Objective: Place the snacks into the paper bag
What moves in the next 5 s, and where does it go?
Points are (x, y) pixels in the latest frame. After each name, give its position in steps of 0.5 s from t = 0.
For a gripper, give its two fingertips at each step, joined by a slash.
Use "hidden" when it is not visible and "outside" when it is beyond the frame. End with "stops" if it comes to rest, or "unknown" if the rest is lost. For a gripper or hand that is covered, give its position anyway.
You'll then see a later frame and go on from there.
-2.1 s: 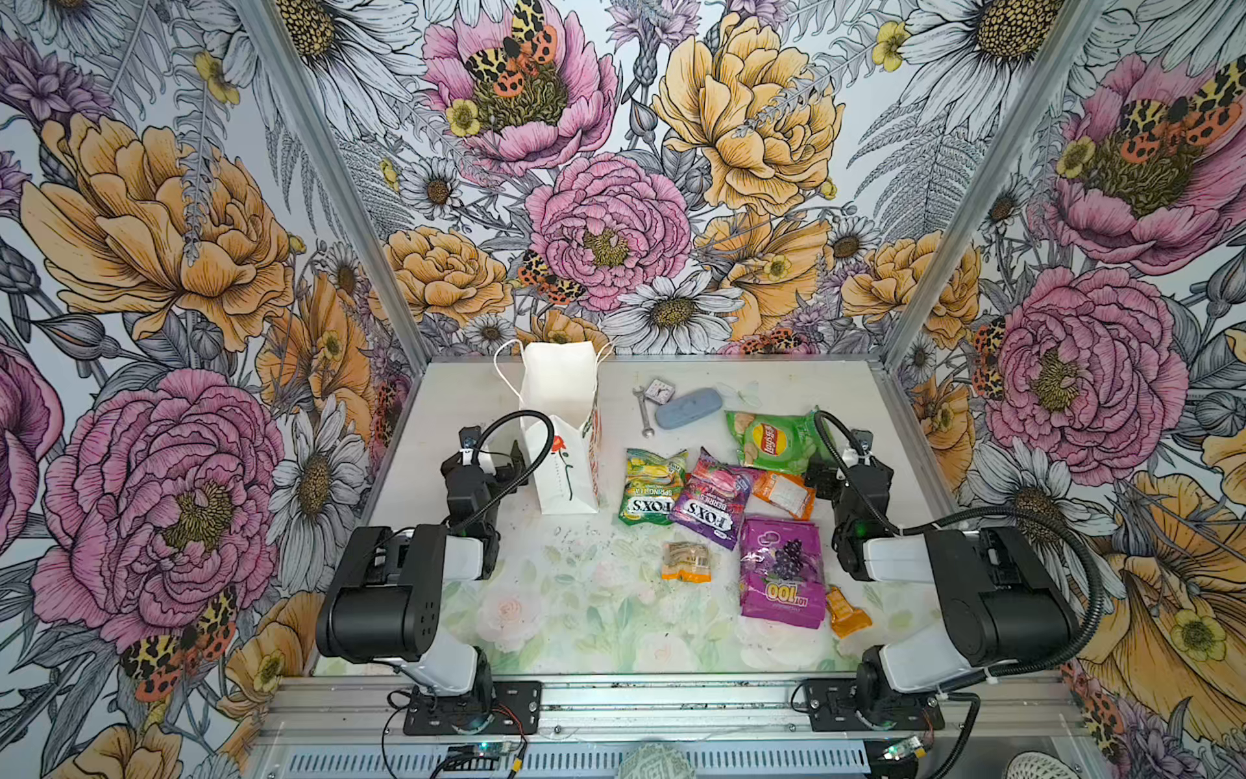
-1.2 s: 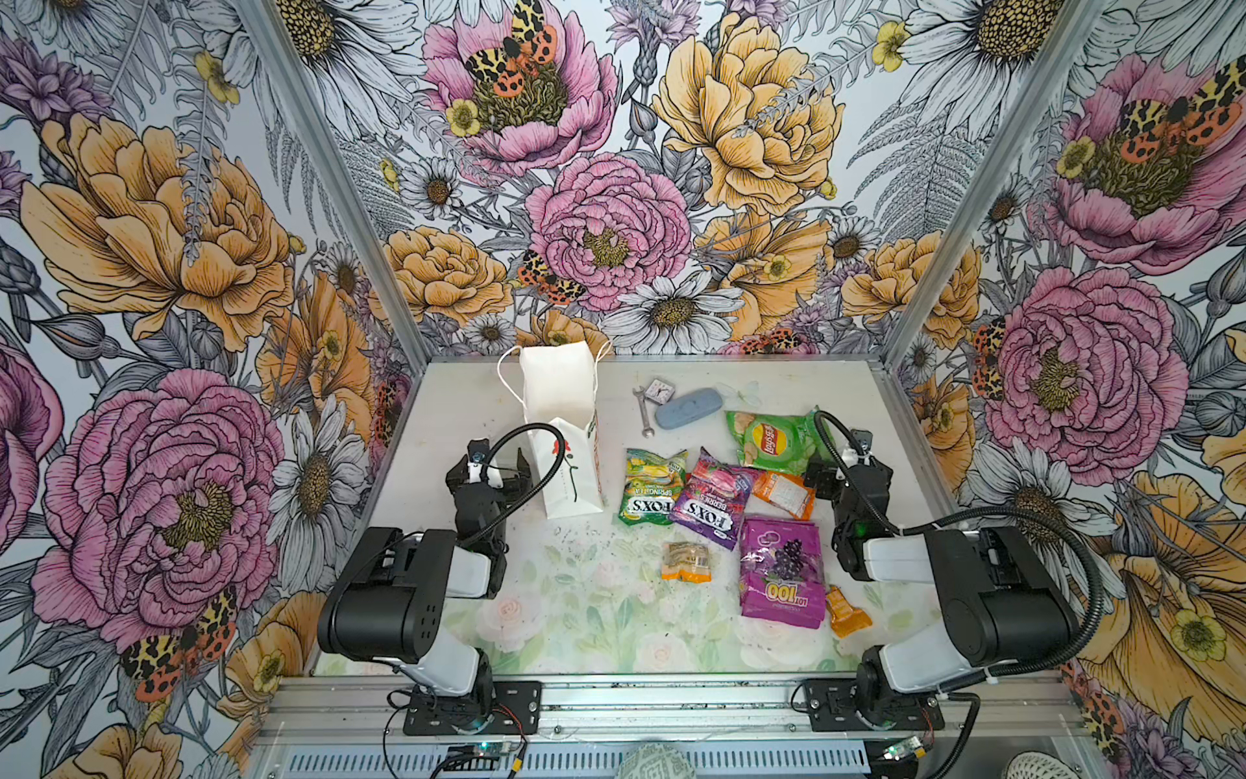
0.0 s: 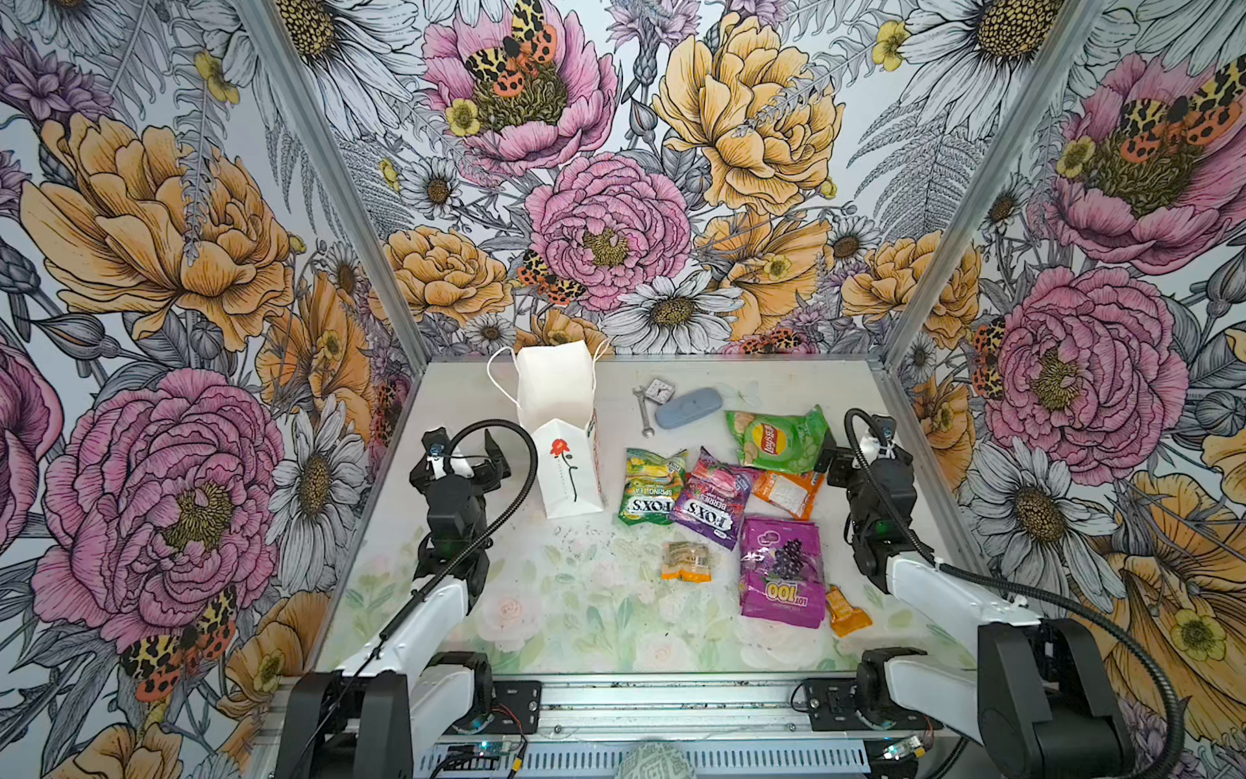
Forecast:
white paper bag with red flower: (561, 428) (561, 428) (561, 428) (561, 428) (561, 428) (559, 428) (546, 429) (526, 430) (558, 443) stops
robot's left gripper: (435, 449)/(487, 434) (363, 441)/(416, 403) (382, 428)/(431, 393) (492, 433)/(535, 404) (492, 414)/(535, 391) (510, 410)/(533, 401) (521, 405)/(521, 405) (501, 401)/(501, 401) (514, 437)/(514, 437) stops
robot's right gripper: (828, 434)/(882, 442) (862, 380)/(911, 404) (885, 400)/(928, 428) (856, 391)/(891, 416) (817, 409)/(856, 432) (816, 411)/(854, 437) (815, 413)/(853, 440) (813, 407)/(851, 434) (807, 405)/(852, 427) (812, 427)/(853, 450) (816, 437)/(842, 457)

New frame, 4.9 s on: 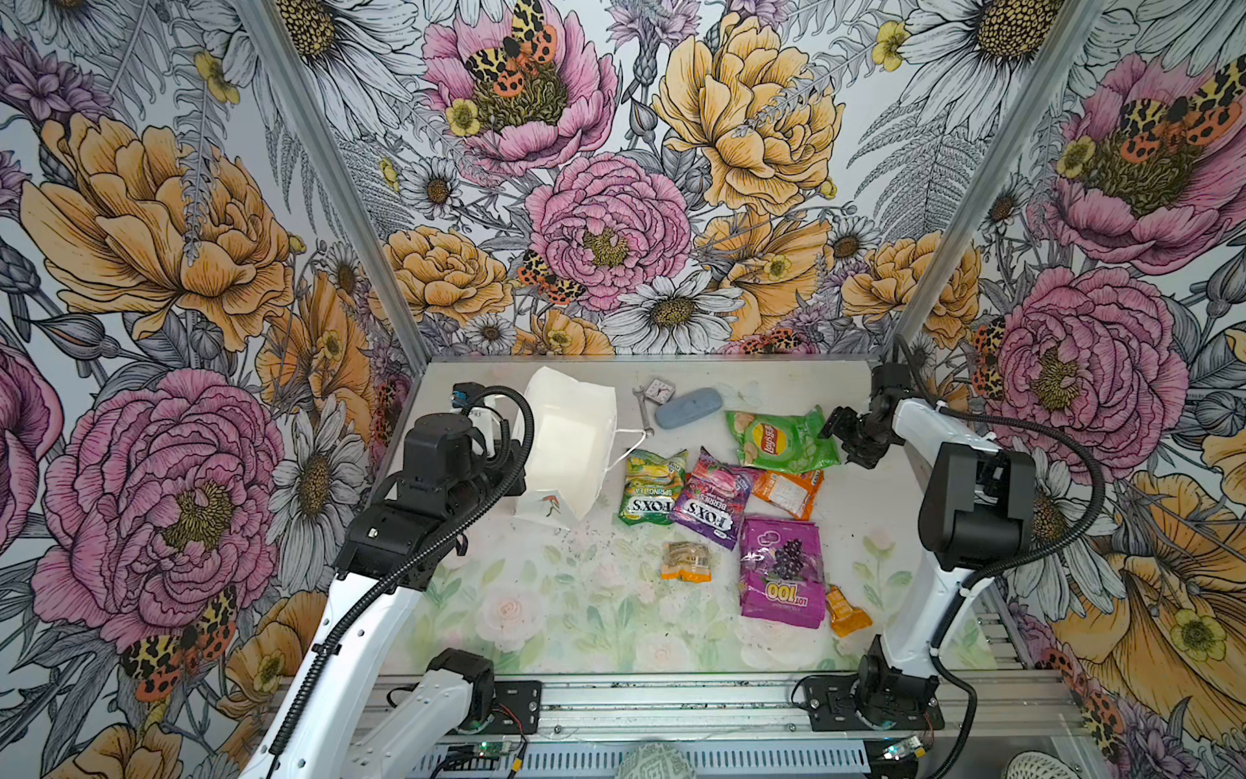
white paper bag with red flower: (561, 446) (555, 444) (551, 444) (528, 442) (507, 442) (518, 443) stops
green Lay's chips bag: (781, 440) (780, 440) (775, 437) (780, 419) (744, 387) (691, 330) (607, 322) (578, 360) (557, 390) (556, 399) (555, 407)
robot's left gripper: (517, 445)/(517, 445) (510, 446)/(510, 446) (507, 445)/(507, 445) (483, 444)/(483, 444) (465, 444)/(465, 444) (482, 444)/(482, 444) (483, 436)/(483, 436) (497, 436)/(497, 436) stops
robot's right gripper: (820, 435)/(848, 456) (805, 437)/(828, 454) (805, 445)/(808, 447) (799, 409)/(800, 410) (751, 362)/(751, 363) (698, 288)/(699, 288) (597, 285)/(598, 286) (550, 339)/(550, 339) (535, 355)/(535, 355) (539, 337)/(539, 337) (535, 348)/(535, 348)

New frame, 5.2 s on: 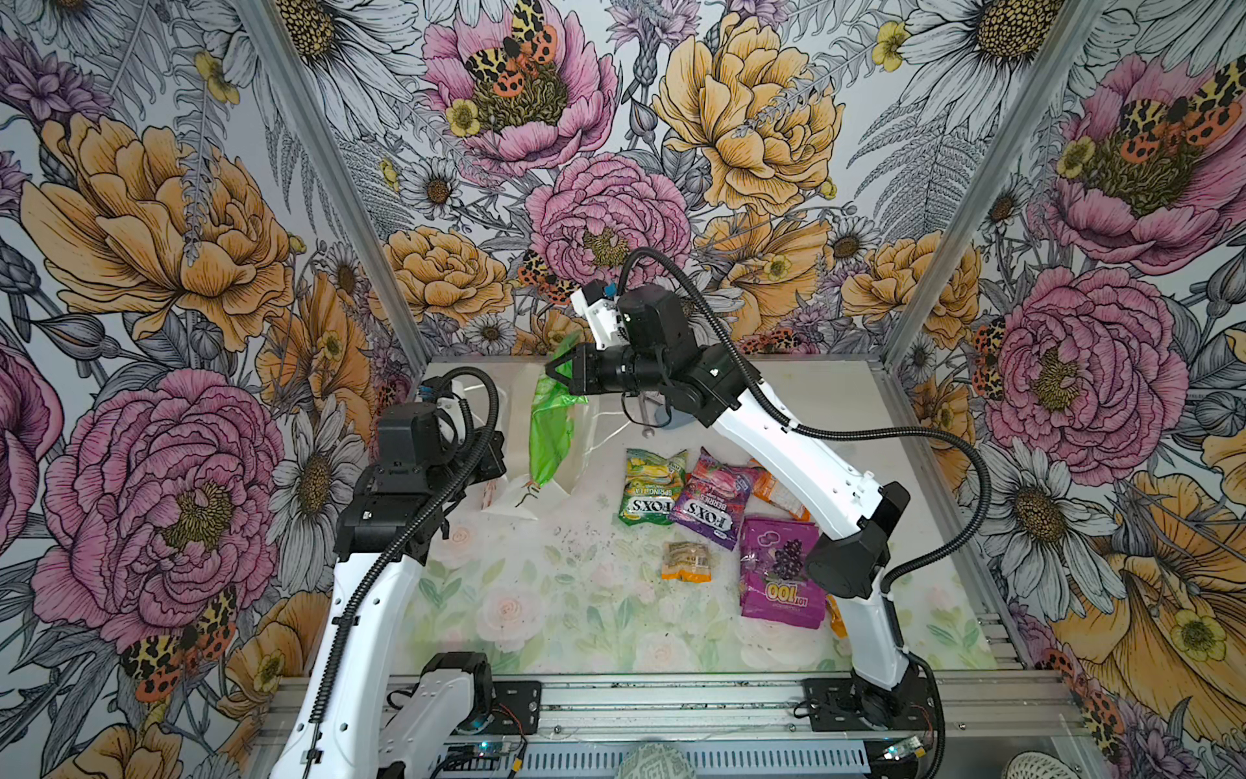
green Lay's chips bag: (555, 411) (573, 399) (580, 378) (581, 410) (580, 430) (574, 436) (565, 438) (562, 450) stops
robot's right gripper: (550, 367)/(550, 367) (577, 358)/(578, 358) (579, 337)/(580, 337) (578, 390)/(578, 390) (581, 408)/(582, 408) (575, 421)/(576, 421) (566, 425)/(567, 425) (554, 441)/(554, 440) (578, 431)/(578, 431) (565, 437)/(570, 438) (558, 398)/(589, 399)

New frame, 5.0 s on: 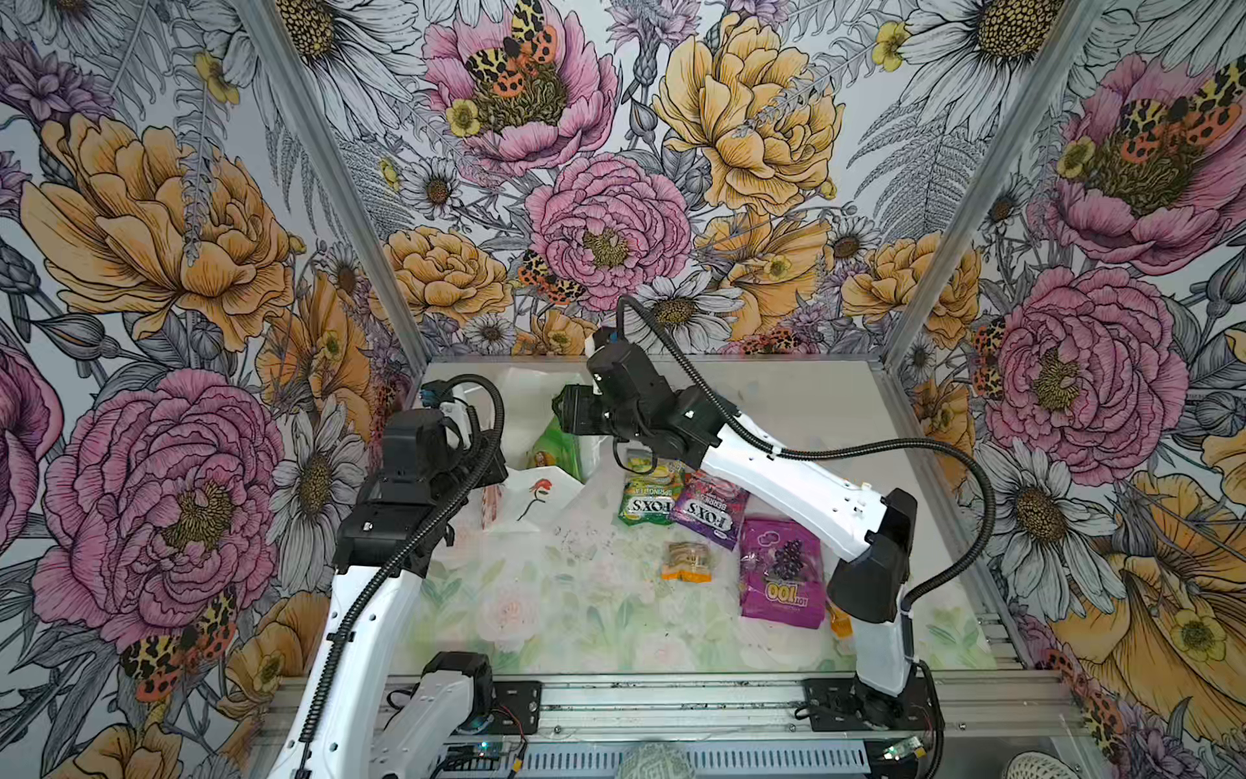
purple grape candy bag: (781, 571) (781, 571) (781, 571) (773, 567) (750, 559) (732, 557) (730, 557) (726, 551) (720, 538) (720, 532) (739, 519)
pink-purple Fox's candy bag: (713, 499) (713, 499) (713, 499) (709, 497) (697, 495) (687, 495) stops
small clear and orange cookie packet: (685, 561) (685, 561) (685, 561) (685, 561) (676, 566) (662, 573) stops
robot's right gripper: (556, 402)/(587, 403) (682, 383)/(712, 387) (794, 484)/(828, 509) (790, 543)/(830, 575) (714, 510)/(753, 525) (759, 532)/(795, 557) (751, 577)/(782, 610) (735, 583)/(759, 616) (736, 570)/(747, 588) (745, 564)/(746, 564) (762, 529)/(763, 530)

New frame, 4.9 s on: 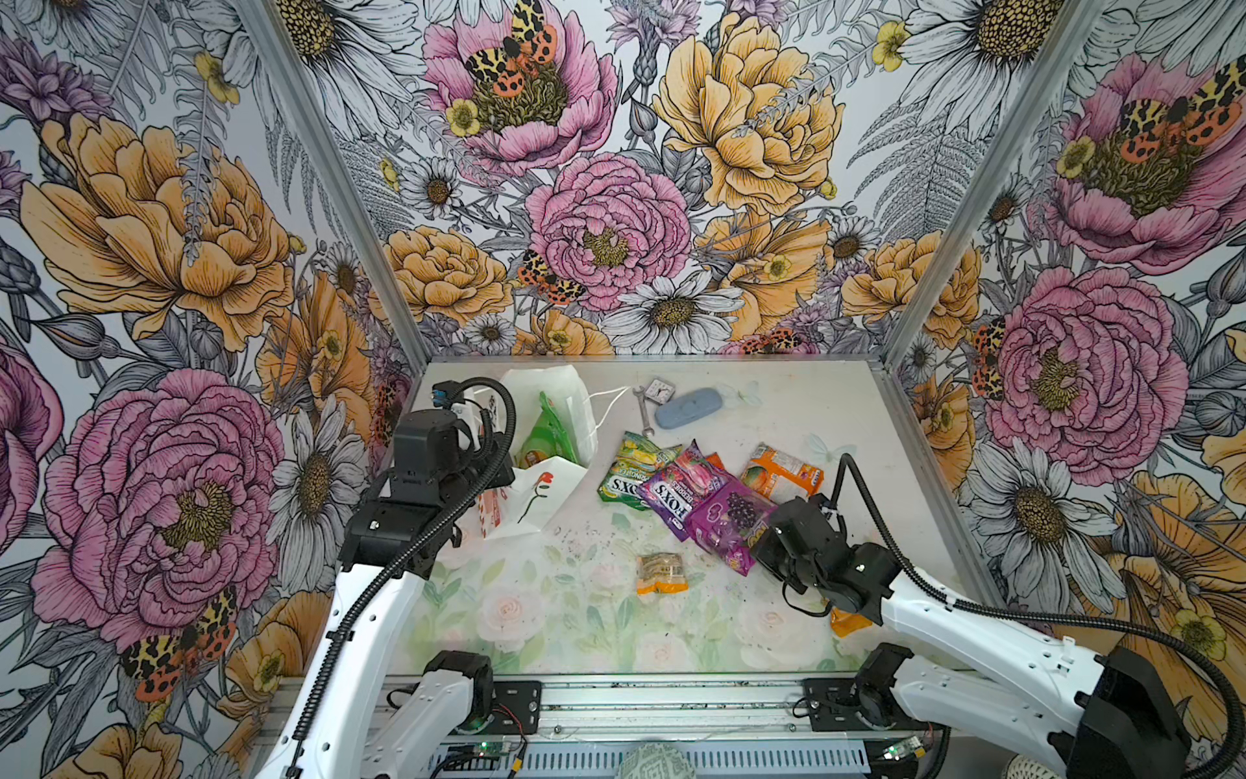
green Lay's chips bag: (549, 438) (561, 450) (570, 464) (569, 462) (570, 467) (573, 474) (576, 481) (580, 493) stops
purple grape candy bag: (732, 524) (753, 500) (759, 462) (718, 397) (671, 398) (622, 422) (574, 446) (570, 455) (569, 444) (561, 462) (555, 469)
robot's right gripper: (758, 547)/(759, 547) (775, 501)/(776, 501) (774, 461)/(774, 462) (736, 394)/(737, 394) (685, 361)/(686, 360) (618, 388)/(618, 388) (586, 438)/(586, 437) (584, 444)/(585, 444) (584, 437)/(584, 436) (566, 457)/(567, 457) (558, 464)/(559, 464)

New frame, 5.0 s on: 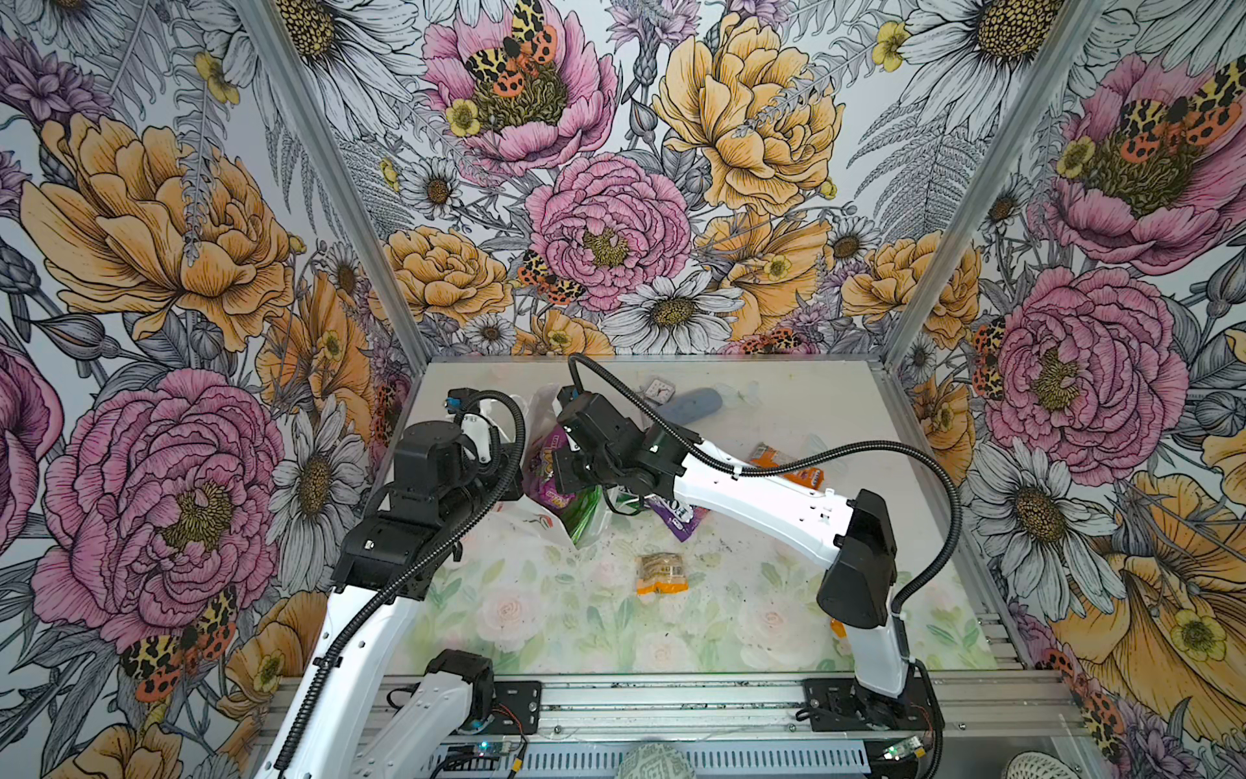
green Lay's chips bag: (576, 497) (574, 491) (582, 471) (584, 463) (583, 461) (579, 457) (574, 453) stops
purple grape candy bag: (555, 469) (551, 469) (548, 471) (546, 472) (544, 473) (541, 473) (537, 471) stops
robot's right gripper: (558, 464)/(559, 464) (553, 462)/(554, 462) (549, 457)/(561, 454) (566, 435)/(588, 431) (684, 416)/(706, 420) (802, 442)/(820, 458) (819, 479)/(833, 499) (804, 479)/(815, 498) (797, 483)/(800, 488) (799, 490)/(800, 492) (807, 491)/(807, 492)

